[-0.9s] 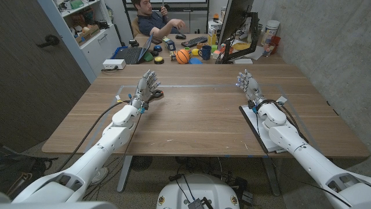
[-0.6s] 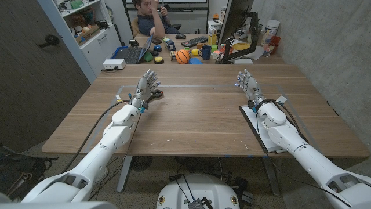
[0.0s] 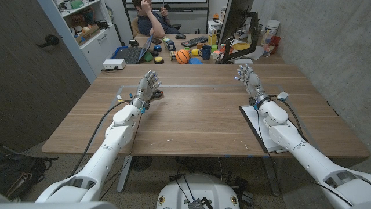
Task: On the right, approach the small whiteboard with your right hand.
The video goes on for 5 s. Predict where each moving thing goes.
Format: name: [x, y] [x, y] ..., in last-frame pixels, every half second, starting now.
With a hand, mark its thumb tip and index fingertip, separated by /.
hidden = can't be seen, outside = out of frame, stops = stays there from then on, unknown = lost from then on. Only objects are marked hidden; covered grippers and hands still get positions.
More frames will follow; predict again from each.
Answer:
right robot hand: [246, 64]/[241, 66] [255, 54]/[250, 55] [266, 49]/[266, 44] [264, 49]/[270, 40] [260, 54]/[269, 41] [255, 61]/[266, 46] [252, 69]/[263, 52] [250, 76]/[259, 60] [252, 83]/[259, 69] [254, 91]/[260, 78] [257, 99]/[261, 86]

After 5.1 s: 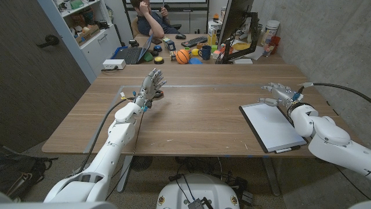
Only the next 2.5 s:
right robot hand: [257, 100]/[261, 88] [259, 103]/[262, 92] [258, 106]/[262, 94] [258, 108]/[261, 97] [258, 109]/[261, 99] [257, 109]/[260, 100]
human hand on the left: [143, 3]/[145, 2] [143, 3]/[146, 0] [142, 2]/[145, 1] [144, 9]/[148, 8] [168, 27]/[173, 28] [183, 38]/[188, 41]

